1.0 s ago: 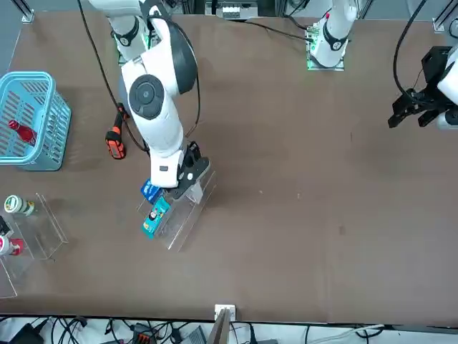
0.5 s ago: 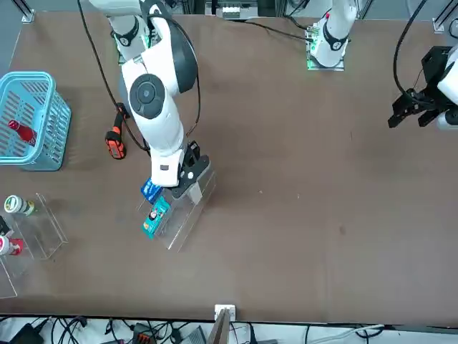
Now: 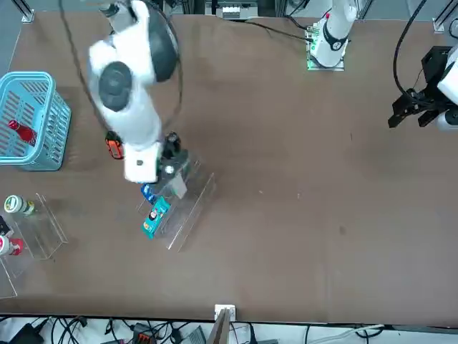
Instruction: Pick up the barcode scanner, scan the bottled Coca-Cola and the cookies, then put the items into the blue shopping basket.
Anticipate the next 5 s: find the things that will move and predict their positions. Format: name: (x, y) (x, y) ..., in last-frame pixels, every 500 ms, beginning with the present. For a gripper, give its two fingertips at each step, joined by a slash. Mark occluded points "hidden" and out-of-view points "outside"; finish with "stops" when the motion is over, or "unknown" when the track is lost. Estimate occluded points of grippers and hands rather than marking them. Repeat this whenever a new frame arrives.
teal and white cookie box: (170, 178) (99, 155) (39, 130) (12, 107) (14, 98) (16, 96) (18, 99) (21, 101) stops
left gripper: (160, 180)/(176, 166) (83, 156)/(98, 139) (19, 131)/(33, 113) outside (0, 95)/(2, 75) (0, 96)/(5, 76) (3, 98)/(12, 82) (10, 106)/(21, 91) (10, 109)/(21, 89) (3, 108)/(13, 88) (8, 109)/(21, 88)

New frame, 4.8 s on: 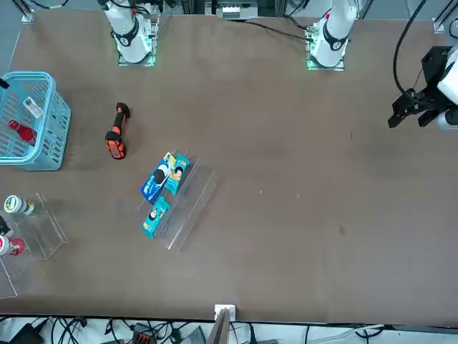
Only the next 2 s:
left gripper: (0, 107)/(9, 87) (15, 111)/(34, 90) (30, 109)/(55, 93) (43, 103)/(71, 97) (49, 100)/(79, 98)

